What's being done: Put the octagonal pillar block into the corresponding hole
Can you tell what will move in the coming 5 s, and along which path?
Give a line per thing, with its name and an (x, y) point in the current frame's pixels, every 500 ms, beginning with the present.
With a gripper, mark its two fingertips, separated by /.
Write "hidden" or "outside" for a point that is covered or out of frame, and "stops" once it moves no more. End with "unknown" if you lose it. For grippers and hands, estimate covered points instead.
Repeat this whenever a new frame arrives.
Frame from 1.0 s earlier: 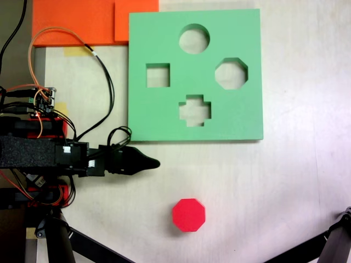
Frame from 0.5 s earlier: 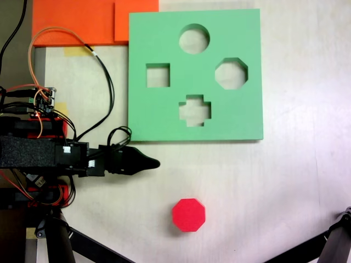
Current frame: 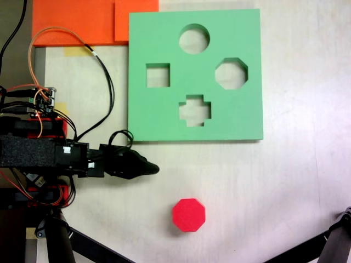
black robot gripper: (157, 168)/(159, 170) (145, 165)/(139, 199) (161, 183)/(150, 226) (175, 194)/(159, 253) (189, 188)/(177, 249) (191, 191)/(180, 250) (193, 193)/(183, 250) (190, 193)/(181, 248) (191, 193)/(184, 246) (194, 194)/(191, 236) (192, 195)/(189, 237)

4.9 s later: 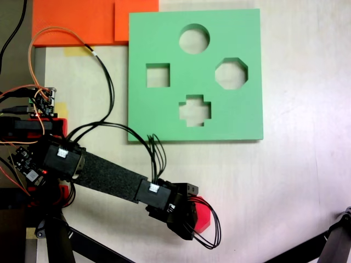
red octagonal pillar block: (194, 215) (186, 217) (185, 206) (200, 148) (220, 89) (232, 71) stops
black robot gripper: (194, 195)/(190, 237) (186, 194)/(181, 236) (183, 181)/(178, 223) (197, 124)/(193, 166) (218, 68)/(214, 108) (229, 51)/(226, 90) (229, 49)/(229, 88) (225, 47)/(228, 87) (225, 48)/(230, 88) (226, 48)/(228, 97) (227, 48)/(231, 104)

